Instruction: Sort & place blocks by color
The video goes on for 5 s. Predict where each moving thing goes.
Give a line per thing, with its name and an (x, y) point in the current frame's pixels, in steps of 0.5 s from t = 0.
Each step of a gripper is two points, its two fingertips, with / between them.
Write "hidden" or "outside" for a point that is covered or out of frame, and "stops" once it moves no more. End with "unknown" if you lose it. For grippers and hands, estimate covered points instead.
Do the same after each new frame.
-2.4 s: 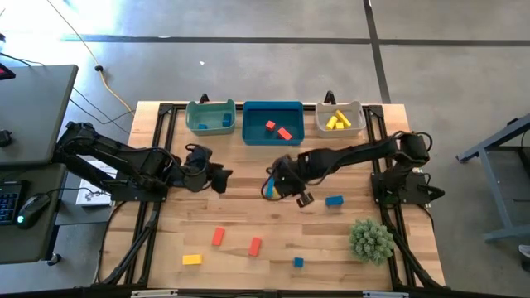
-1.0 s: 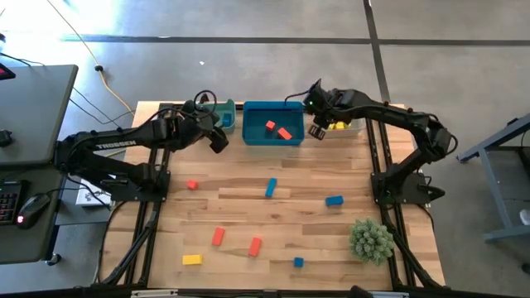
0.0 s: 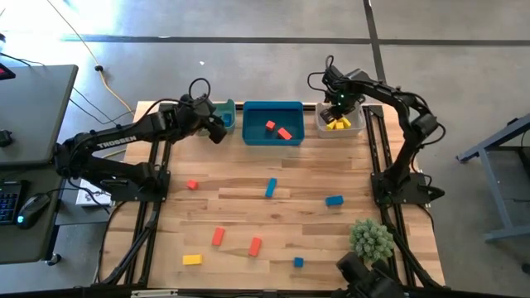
robot's left gripper: (212, 108)/(221, 117) (214, 111)/(223, 118) (220, 121)/(229, 128) (218, 144)/(227, 151) (211, 169)/(221, 173) (209, 201)/(220, 203) (210, 218)/(222, 220) (213, 231)/(225, 233) (210, 231)/(218, 233) (221, 210)/(226, 212) (236, 162)/(240, 165)
robot's right gripper: (337, 118)/(341, 116) (336, 122)/(345, 116) (331, 123)/(342, 117) (323, 126)/(333, 120) (317, 132)/(326, 124) (315, 132)/(323, 123) (314, 131)/(322, 123) (313, 130)/(320, 121) (311, 129)/(318, 120) (307, 131)/(314, 122) (306, 130)/(315, 123)

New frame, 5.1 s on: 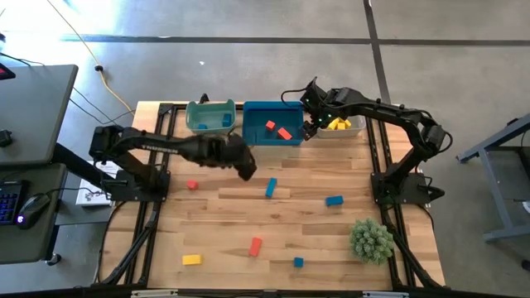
red rectangular block: hidden (252, 137) hidden hidden (257, 123) stops
robot's left gripper: (240, 155)/(244, 158) (252, 126)/(255, 130) (255, 120)/(258, 124) (258, 116)/(262, 121) (259, 119)/(264, 126) (255, 126)/(260, 134) (256, 139)/(260, 147) (257, 150)/(261, 158) stops
robot's right gripper: (306, 130)/(315, 123) (302, 134)/(311, 128) (294, 148)/(304, 143) (303, 171)/(312, 163) (319, 184)/(323, 172) (327, 196)/(326, 183) (335, 205)/(331, 192) (342, 208)/(338, 195) (342, 206)/(338, 194) (339, 201)/(337, 195) (324, 198)/(324, 193)

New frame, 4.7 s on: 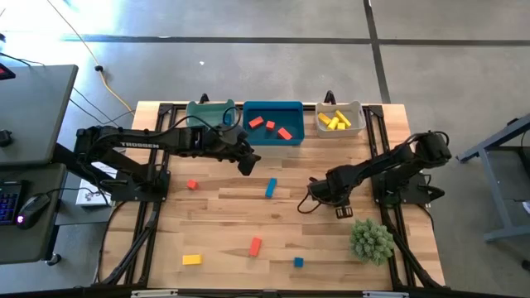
blue rectangular block: hidden hidden (282, 158) (279, 145) (274, 137) (270, 135) (269, 137) (268, 137) (267, 136) (266, 135) (252, 126)
robot's left gripper: (254, 152)/(260, 158) (253, 146)/(260, 152) (252, 137)/(256, 144) (258, 135)/(258, 145) (263, 128)/(262, 140) (263, 128)/(262, 140) (266, 128)/(265, 140) (266, 129)/(265, 141) (267, 129)/(266, 136) (266, 131)/(266, 137) (259, 124)/(259, 129)
robot's right gripper: (338, 201)/(337, 196) (312, 192)/(312, 187) (289, 171)/(290, 165) (281, 153)/(282, 148) (273, 142)/(275, 137) (268, 142)/(270, 137) (268, 148)/(269, 143) (266, 147)/(268, 142) (265, 145)/(266, 140) (265, 145)/(266, 140) (264, 142)/(270, 130)

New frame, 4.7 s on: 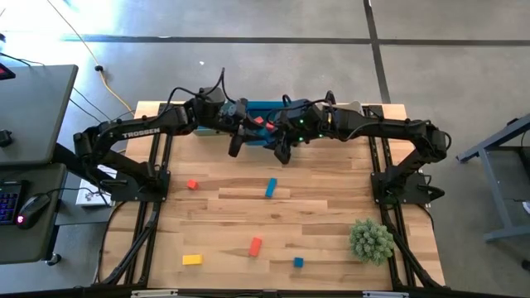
blue rectangular block: (266, 135) (243, 121) hidden hidden (214, 122) (214, 122) hidden hidden (214, 123) stops
robot's left gripper: (266, 131)/(265, 136) (248, 115)/(250, 120) (222, 103)/(225, 107) (218, 109)/(222, 112) (214, 111)/(222, 117) (221, 115)/(228, 121) (224, 139)/(230, 147) (224, 155)/(231, 163) (217, 173)/(226, 179) (216, 181)/(224, 188) (216, 181)/(225, 187)
robot's right gripper: (264, 146)/(267, 137) (266, 136)/(271, 123) (272, 120)/(278, 108) (275, 115)/(281, 103) (272, 122)/(278, 110) (266, 146)/(269, 132) (261, 176)/(259, 160) (258, 202)/(251, 186) (260, 225)/(249, 212) (262, 237)/(249, 228) (261, 244)/(247, 235)

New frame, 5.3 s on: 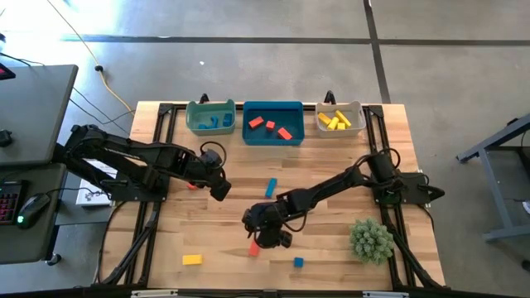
red rectangular block: (255, 247) (255, 247) (254, 247) (250, 225) (250, 177) (253, 126) (272, 114) (277, 117) (276, 120) (275, 122) hidden
robot's left gripper: (216, 180)/(225, 187) (216, 180)/(225, 187) (217, 177)/(225, 185) (206, 164)/(215, 171) (201, 155)/(210, 163) (200, 149)/(208, 158) (201, 150)/(208, 160) (204, 165)/(209, 176) (199, 190)/(201, 203) (187, 221)/(188, 235) (183, 245)/(183, 259)
robot's right gripper: (262, 246)/(249, 238) (263, 250)/(250, 242) (259, 248)/(254, 244) (253, 230)/(250, 225) (249, 184)/(247, 178) (258, 134)/(260, 128) (273, 116)/(276, 113) (278, 125)/(282, 122) (276, 127)/(282, 122) (271, 131)/(276, 125) (261, 134)/(266, 127)

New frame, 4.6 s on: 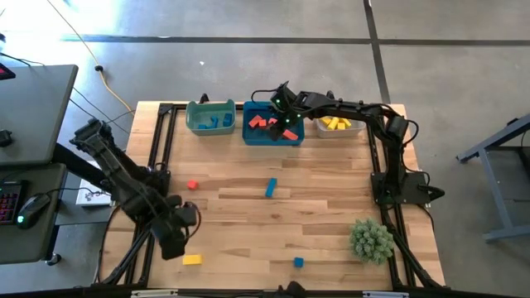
yellow rectangular block: (192, 260) (192, 260) (192, 260) hidden hidden hidden (226, 174) (234, 157) (241, 144) (245, 140) (245, 137)
robot's left gripper: (184, 227)/(185, 240) (184, 250)/(184, 264) (187, 253)/(188, 267) (190, 258)/(190, 265) (198, 246)/(198, 252) (215, 207)/(215, 213) (222, 172)/(222, 178) (228, 150)/(229, 156) (241, 144)/(241, 149) (245, 140)/(246, 146) (247, 138)/(247, 145)
robot's right gripper: (269, 132)/(274, 126) (258, 133)/(263, 126) (250, 130)/(255, 122) (255, 134)/(259, 126) (254, 142)/(257, 134) (259, 145)/(262, 137) (255, 145)/(257, 135) (246, 150)/(244, 137) (243, 148)/(242, 135) (247, 144)/(247, 132) (247, 142)/(247, 136)

